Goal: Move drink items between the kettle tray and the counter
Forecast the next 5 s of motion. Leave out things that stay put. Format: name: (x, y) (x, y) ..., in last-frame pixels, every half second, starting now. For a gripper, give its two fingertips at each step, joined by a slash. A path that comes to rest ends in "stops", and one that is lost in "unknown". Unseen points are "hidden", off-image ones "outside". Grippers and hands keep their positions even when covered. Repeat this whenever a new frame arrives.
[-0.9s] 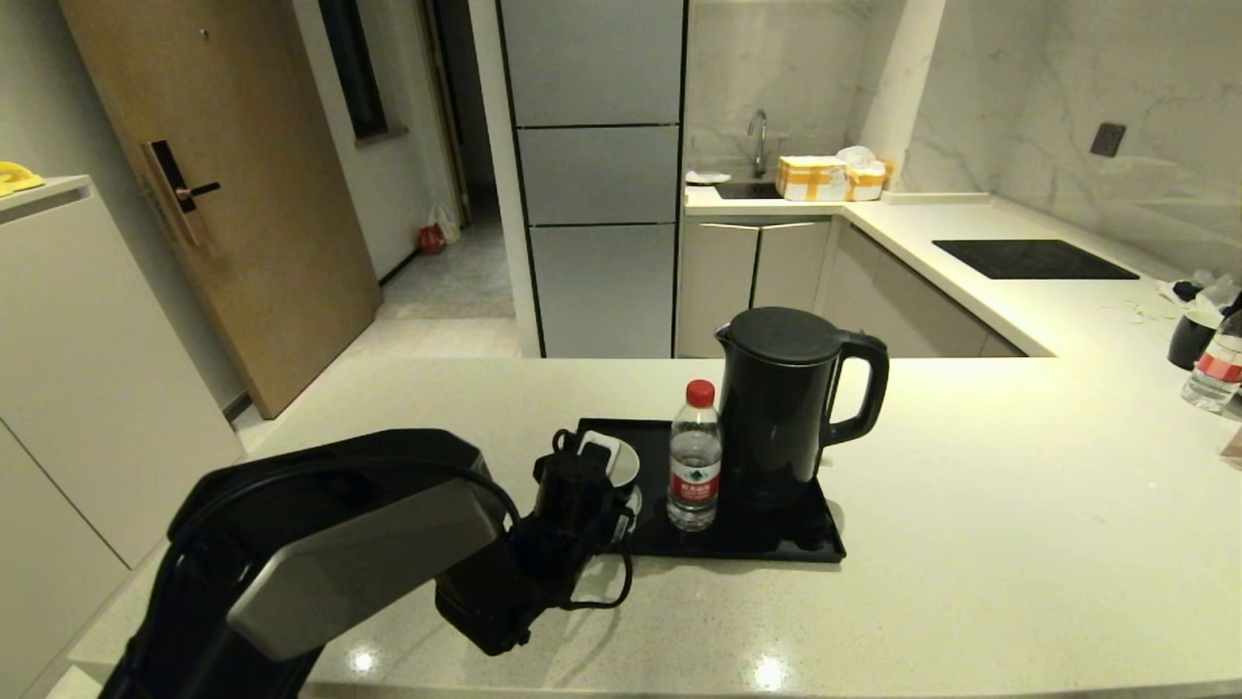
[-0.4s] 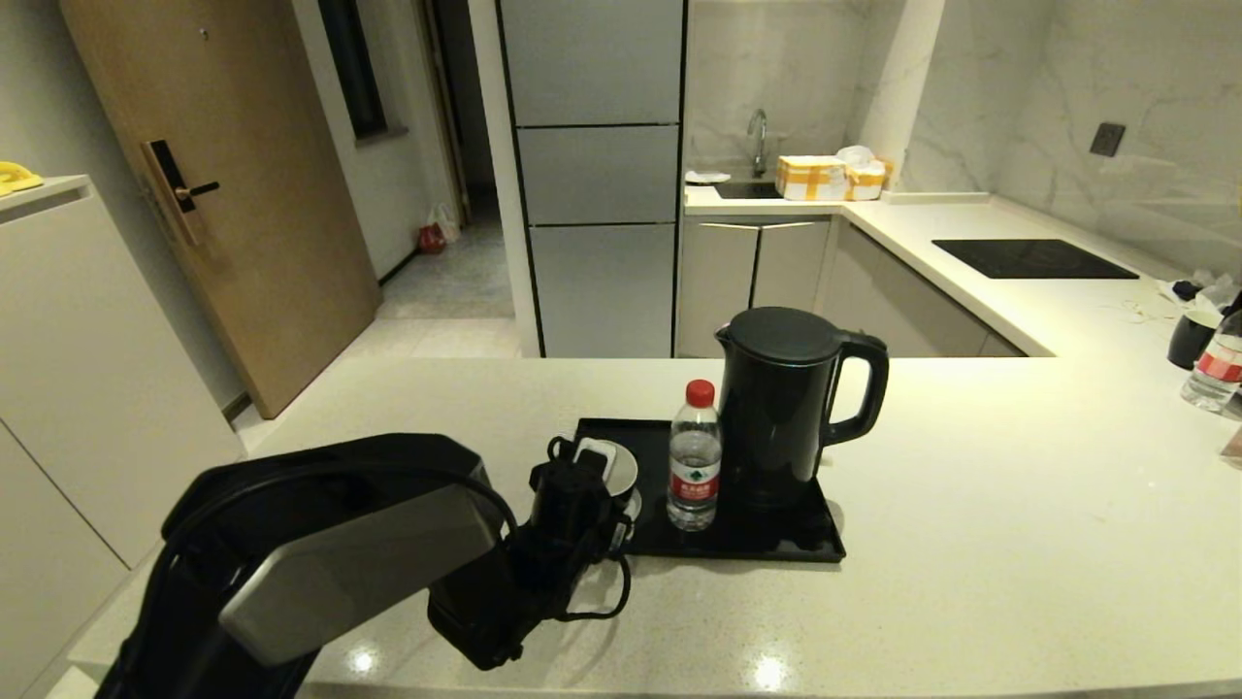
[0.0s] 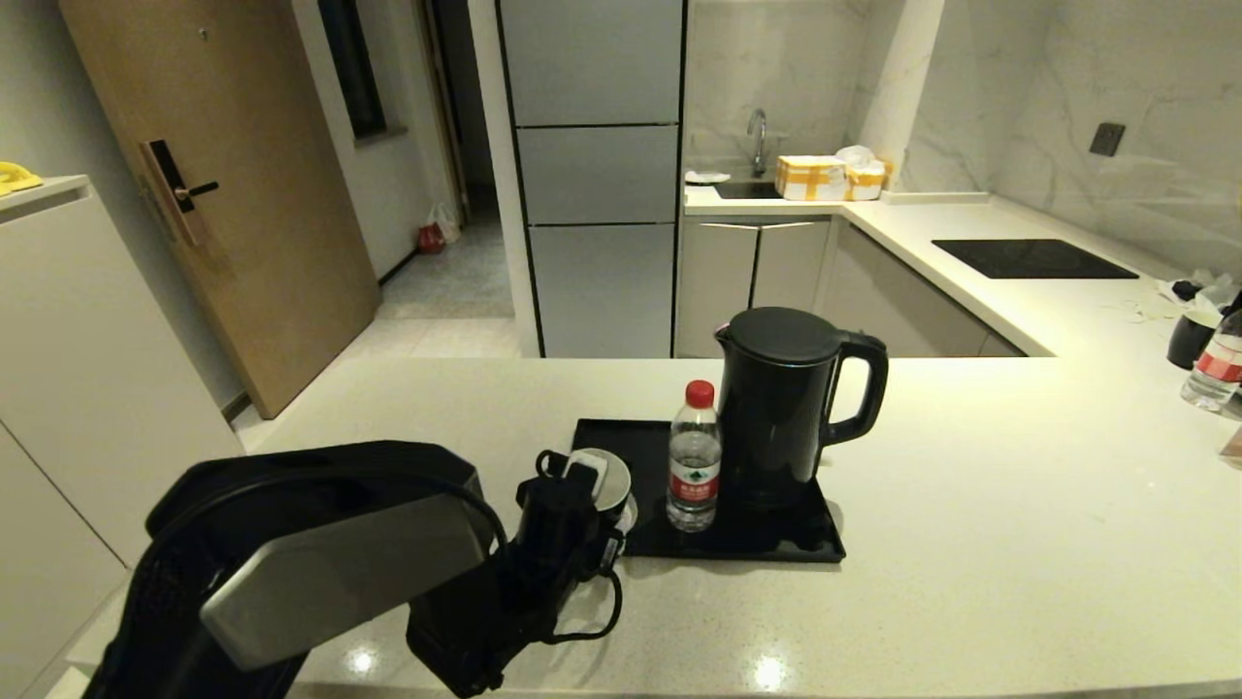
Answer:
robot's left gripper: (551, 497)/(611, 520) (550, 498)/(609, 520) (559, 487)/(616, 507) (565, 488)/(622, 508) (572, 490)/(628, 511) (562, 497)/(629, 522) (554, 505)/(624, 532) (538, 519)/(616, 550) (465, 508)/(518, 521) (233, 434)/(239, 434) outside

